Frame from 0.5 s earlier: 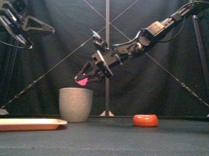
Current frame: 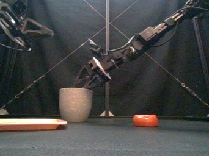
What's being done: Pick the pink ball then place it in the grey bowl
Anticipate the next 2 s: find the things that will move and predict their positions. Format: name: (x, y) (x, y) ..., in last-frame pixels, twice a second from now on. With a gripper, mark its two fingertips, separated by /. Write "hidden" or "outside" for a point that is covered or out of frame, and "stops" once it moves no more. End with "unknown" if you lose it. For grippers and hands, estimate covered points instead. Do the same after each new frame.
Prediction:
left gripper: (30, 49)/(53, 34) (28, 53)/(51, 40) (27, 54)/(51, 41) (27, 55)/(50, 42) (26, 56)/(50, 43)
right gripper: (74, 84)/(83, 89) (104, 58)/(109, 67) (118, 56)/(121, 65) (133, 54)/(133, 64) (141, 52)/(140, 63)

